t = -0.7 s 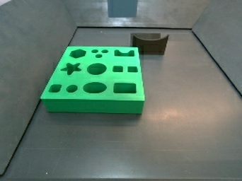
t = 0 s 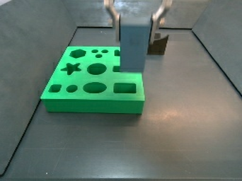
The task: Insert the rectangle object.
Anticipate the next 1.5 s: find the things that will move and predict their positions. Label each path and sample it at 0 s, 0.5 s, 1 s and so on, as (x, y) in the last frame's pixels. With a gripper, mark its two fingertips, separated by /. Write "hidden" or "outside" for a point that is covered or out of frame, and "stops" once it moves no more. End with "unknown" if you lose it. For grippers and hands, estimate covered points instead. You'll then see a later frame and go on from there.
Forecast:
blue rectangular block: (134, 45) (126, 67) (125, 79) (124, 86)
robot gripper: (118, 41)/(151, 43) (112, 64)/(141, 66) (112, 77)/(140, 78) (112, 84)/(138, 85)

